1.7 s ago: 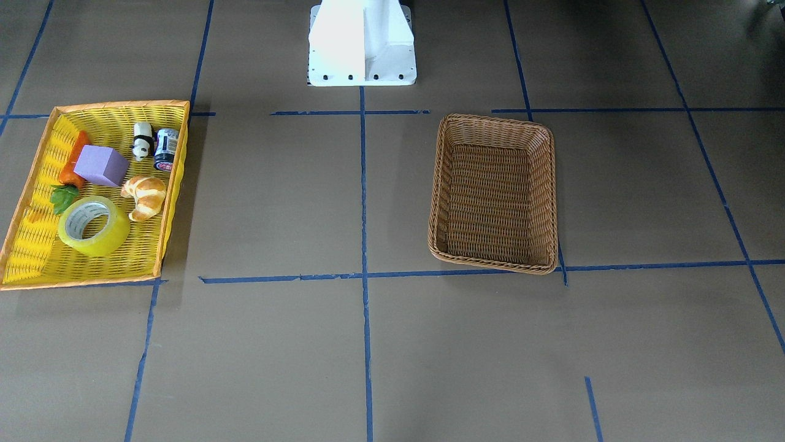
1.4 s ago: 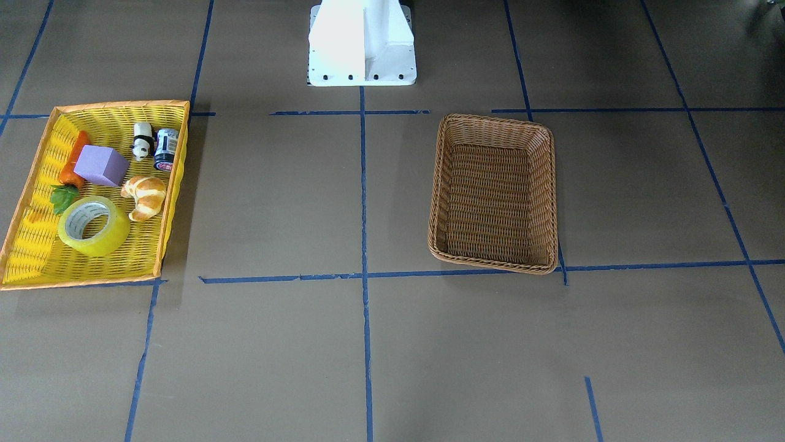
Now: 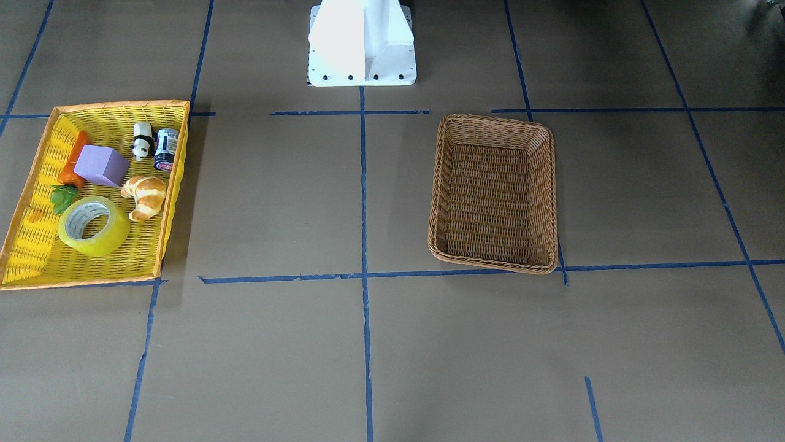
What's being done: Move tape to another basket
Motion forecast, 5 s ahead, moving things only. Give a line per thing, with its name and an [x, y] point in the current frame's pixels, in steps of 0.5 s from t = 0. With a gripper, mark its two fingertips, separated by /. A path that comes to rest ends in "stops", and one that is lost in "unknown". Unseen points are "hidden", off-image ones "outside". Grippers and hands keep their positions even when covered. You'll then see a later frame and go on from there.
yellow tape roll: [94, 226] [94, 226] [94, 226] [94, 226] [94, 226] [95, 226] [95, 226] [95, 226] [95, 226] [104, 224] [144, 211]
robot's right gripper: outside outside [24, 207]/outside [60, 221]/[12, 227] [77, 221]/[30, 227] [90, 225]/[43, 232] [92, 228]/[45, 235] [92, 229]/[52, 235] [84, 233]/[75, 235] [75, 232]/[65, 233] [76, 218]/[66, 220]

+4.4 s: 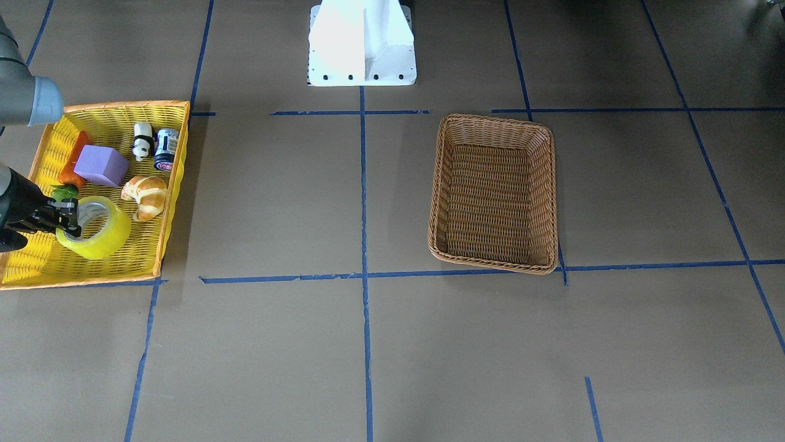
yellow tape roll: [94, 227] [134, 214] [174, 201] [210, 180] [243, 151] [261, 123] [288, 88] [323, 49] [342, 27] [351, 18] [359, 13]
robot's left gripper: outside outside outside outside/[766, 142] [712, 157]/[680, 144] [629, 145]/[605, 131] [559, 114]/[548, 97] [485, 70]/[483, 49] [438, 43]/[441, 22] [412, 26]/[413, 5] [394, 14]/outside
robot's right gripper: [79, 233]/[70, 235] [71, 222]/[61, 225] [132, 210]/[123, 212] [212, 185]/[204, 187] [241, 157]/[235, 160] [253, 137]/[249, 141] [288, 102]/[285, 107] [328, 58]/[326, 64] [341, 39]/[339, 45] [355, 25]/[353, 31] [365, 17]/[363, 23]

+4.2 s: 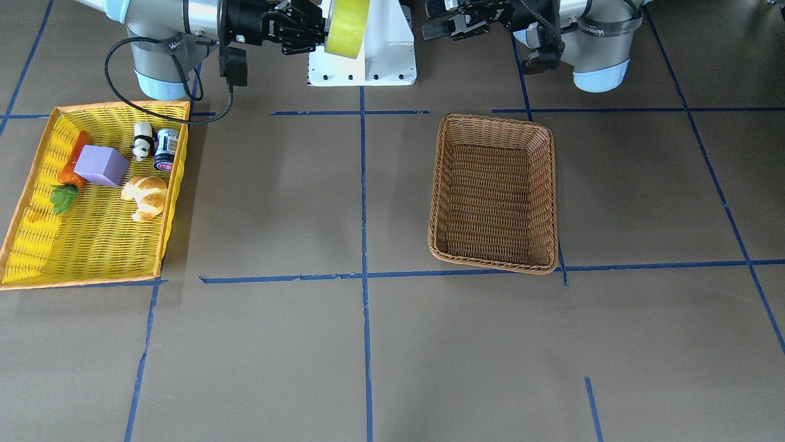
yellow tape roll: [347, 21] [355, 16] [363, 11] [371, 5] [372, 4] [373, 3] [376, 3] [378, 4] [409, 32] [442, 63] [463, 104]
robot's left gripper: [424, 33]/[427, 12] [403, 20]/[404, 0] [387, 9]/outside [376, 1]/outside [372, 1]/outside [368, 1]/outside outside outside [386, 2]/outside [427, 59]/[424, 56] [447, 114]/[442, 113]
robot's right gripper: [347, 34]/[344, 40] [362, 19]/[359, 25] [367, 17]/[365, 22] [370, 15]/[368, 21] [372, 13]/[369, 19] [372, 12]/[369, 19] [368, 1]/[358, 29] [367, 2]/[357, 31] [365, 4]/[355, 33] [341, 42]/[330, 71] [304, 98]/[280, 118]

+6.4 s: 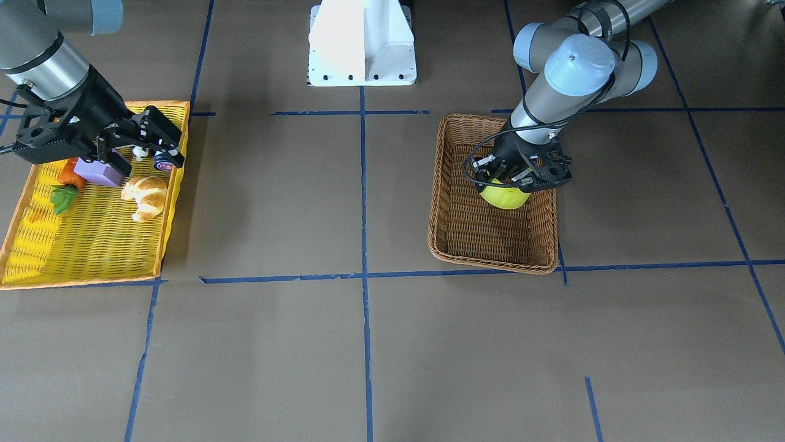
yellow tape roll: [504, 184] [494, 199] [489, 205] stops
robot's left gripper: [486, 185]/[479, 187] [503, 186]/[475, 189] [527, 159]/[484, 160] [589, 156]/[544, 153] [723, 167]/[674, 161] outside outside outside stops
robot's right gripper: [182, 164]/[134, 173] [111, 170]/[58, 182] [11, 183]/outside outside outside outside outside outside stops

